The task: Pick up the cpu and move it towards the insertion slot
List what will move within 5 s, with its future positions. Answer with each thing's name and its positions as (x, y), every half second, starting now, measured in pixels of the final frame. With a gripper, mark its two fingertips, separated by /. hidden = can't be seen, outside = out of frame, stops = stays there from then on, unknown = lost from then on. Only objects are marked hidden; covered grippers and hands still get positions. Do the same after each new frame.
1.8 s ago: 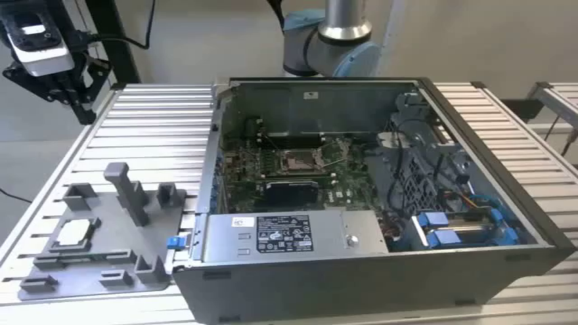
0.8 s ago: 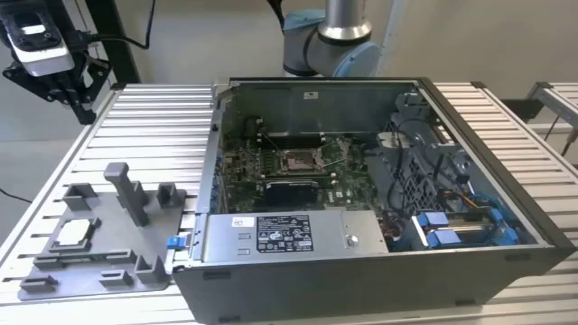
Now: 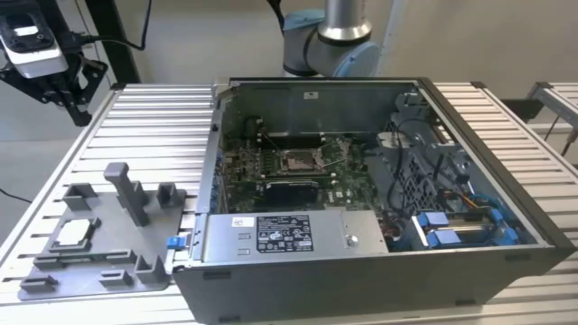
gripper: (91, 122)/(91, 122) (80, 127)/(80, 127) (68, 134)/(68, 134) (56, 141)/(56, 141) (47, 144)/(47, 144) (39, 146)/(39, 146) (33, 147)/(33, 147) (30, 147)/(30, 147) (30, 147)/(30, 147) (58, 138)/outside (58, 138)/outside

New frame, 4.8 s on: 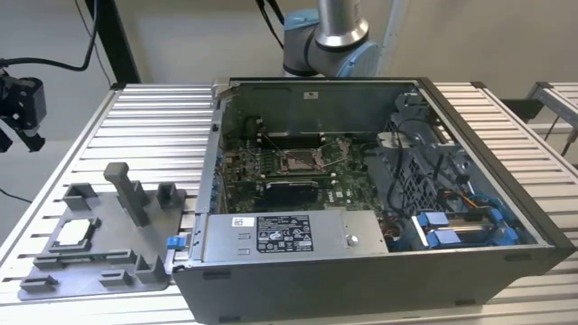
gripper: (58, 138)/outside (58, 138)/outside (57, 138)/outside (59, 141)/outside (62, 145)/outside (65, 149)/outside (67, 153)/(1, 157) (70, 157)/(4, 161) (73, 161)/(8, 166) (76, 164)/(11, 170) (78, 167)/(14, 173)

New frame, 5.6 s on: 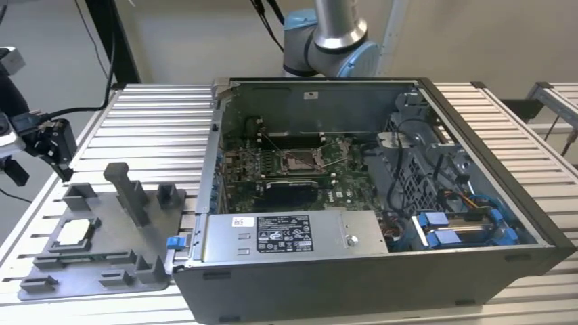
gripper: (81, 171)/(18, 178) (83, 175)/(21, 182) (86, 179)/(25, 186) (89, 183)/(28, 190) (91, 187)/(32, 193) (93, 191)/(35, 197) (94, 193)/(37, 198) (94, 193)/(37, 198) (96, 195)/(39, 201) (97, 199)/(41, 205) (98, 205)/(42, 210)

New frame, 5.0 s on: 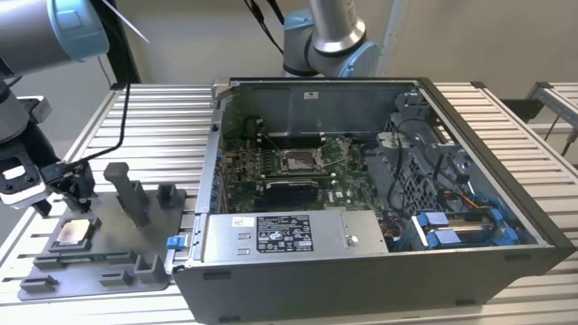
gripper: (98, 205)/(42, 210) (98, 210)/(44, 214) (99, 214)/(44, 218) (100, 216)/(46, 220) (100, 219)/(46, 223) (101, 222)/(47, 226) (102, 224)/(49, 227) (103, 224)/(49, 228) (103, 224)/(50, 228) (103, 225)/(50, 228) (80, 231)/(80, 231)

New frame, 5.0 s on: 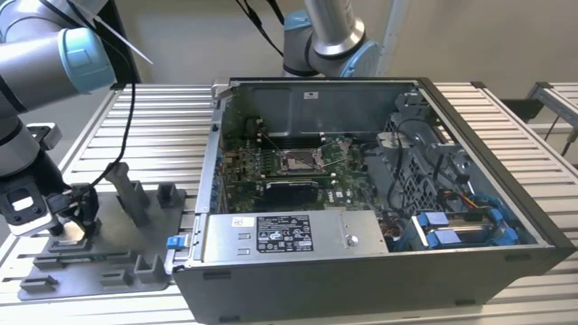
square silver CPU: (72, 232) (70, 230) (67, 227) (64, 225) (56, 216) (48, 209) (40, 200) (30, 190) (21, 180) (14, 169) (7, 156)
gripper: (80, 231)/(80, 231) (80, 231)/(80, 231) (80, 229)/(80, 229) (74, 223)/(74, 223) (67, 215)/(67, 215) (60, 206)/(60, 206) (53, 197)/(53, 197) (45, 188)/(45, 188) (36, 177)/(36, 177) (27, 166)/(27, 166) (17, 154)/(17, 154)

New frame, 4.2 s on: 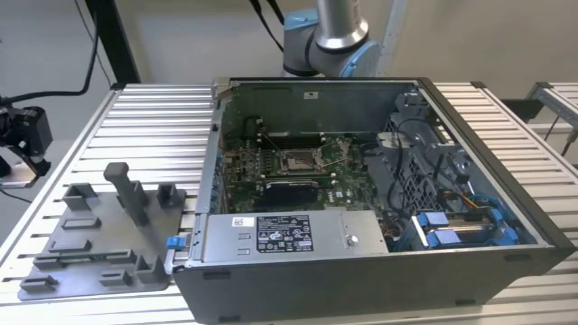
square silver CPU: (18, 176) (11, 164) (4, 151) (2, 143) (6, 143) (14, 143) (33, 142) (52, 141) (68, 140) (91, 139) (111, 137)
gripper: (33, 173)/(33, 173) (23, 161)/(23, 161) (12, 149)/(12, 149) (5, 140)/(5, 140) (8, 140)/(8, 140) (26, 139)/(26, 139) (46, 139)/(46, 139) (65, 138)/(65, 138) (84, 137)/(84, 137) (103, 136)/(103, 136) (122, 134)/(122, 134)

